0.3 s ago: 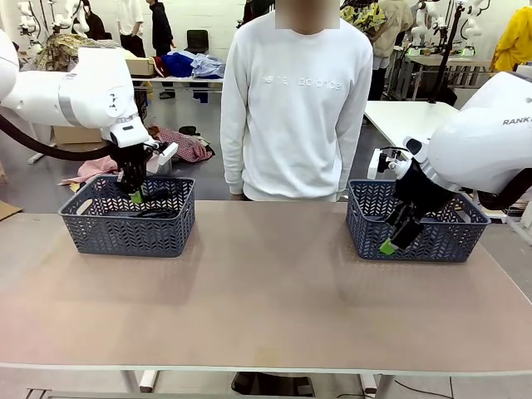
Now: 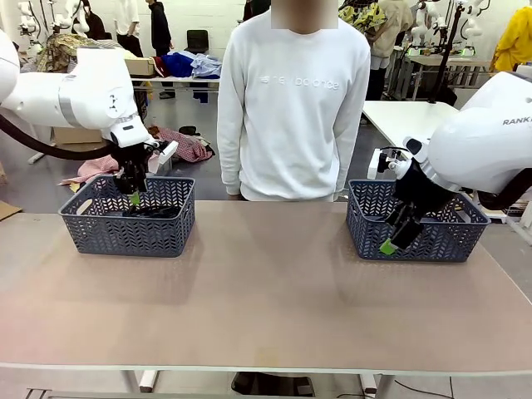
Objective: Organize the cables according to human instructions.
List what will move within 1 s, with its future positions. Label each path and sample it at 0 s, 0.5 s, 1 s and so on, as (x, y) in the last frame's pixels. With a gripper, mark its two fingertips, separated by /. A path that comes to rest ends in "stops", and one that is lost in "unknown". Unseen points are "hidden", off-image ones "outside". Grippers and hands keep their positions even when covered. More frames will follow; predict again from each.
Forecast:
robot's left gripper: (134, 203)/(144, 189) (131, 195)/(146, 177) (136, 196)/(150, 178)

